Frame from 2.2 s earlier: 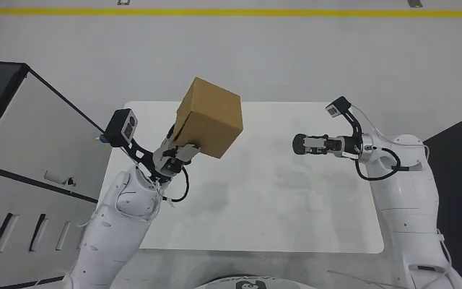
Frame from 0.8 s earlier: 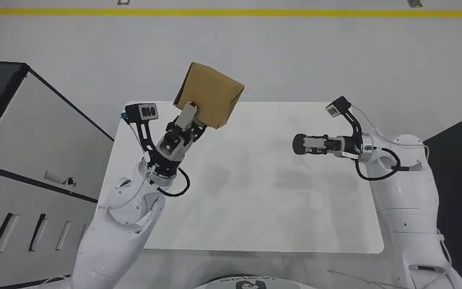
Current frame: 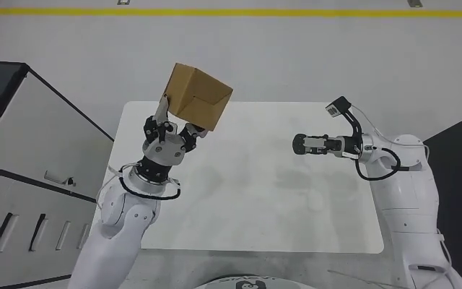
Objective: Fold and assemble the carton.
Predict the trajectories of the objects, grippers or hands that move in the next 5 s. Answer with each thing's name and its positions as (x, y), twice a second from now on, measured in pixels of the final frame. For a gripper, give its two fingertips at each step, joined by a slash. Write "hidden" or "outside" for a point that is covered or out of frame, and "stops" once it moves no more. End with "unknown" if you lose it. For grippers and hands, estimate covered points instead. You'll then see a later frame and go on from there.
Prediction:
brown cardboard carton: (196, 97) (173, 87) (185, 97) (187, 96) (169, 78) (186, 91) (211, 112) (232, 130) (234, 138) (234, 141) (237, 145)
robot's left gripper: (206, 113)/(171, 97) (185, 109)/(150, 89) (202, 130)/(179, 104) (197, 125)/(180, 100) (185, 109)/(162, 86) (195, 110)/(156, 88) (207, 119)/(177, 105) (226, 124)/(220, 136) (224, 126)/(228, 152) (225, 125)/(229, 154) (232, 134)/(236, 163)

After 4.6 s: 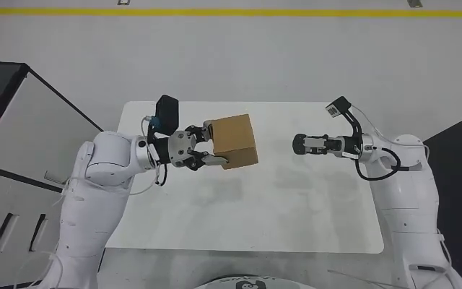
brown cardboard carton: (234, 142) (237, 146) (232, 151) (222, 162) (227, 168) (237, 160) (237, 163) stops
robot's left gripper: (225, 128)/(229, 158) (230, 133)/(234, 162) (224, 137)/(229, 162) (216, 151)/(219, 172) (220, 157)/(223, 179) (231, 150)/(233, 170) (229, 150)/(231, 169) (230, 153)/(230, 173) (232, 154)/(232, 174) (232, 155)/(232, 174) (230, 154)/(231, 180)

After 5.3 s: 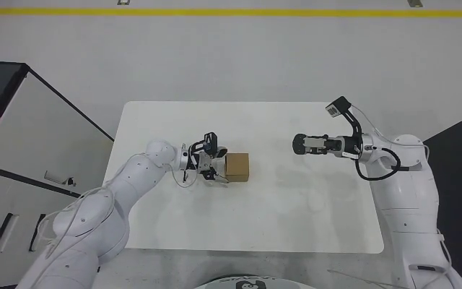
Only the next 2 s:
robot's left gripper: (226, 150)/(227, 183) (217, 147)/(219, 181) (211, 142)/(210, 180) (198, 144)/(195, 189) (189, 149)/(186, 199)

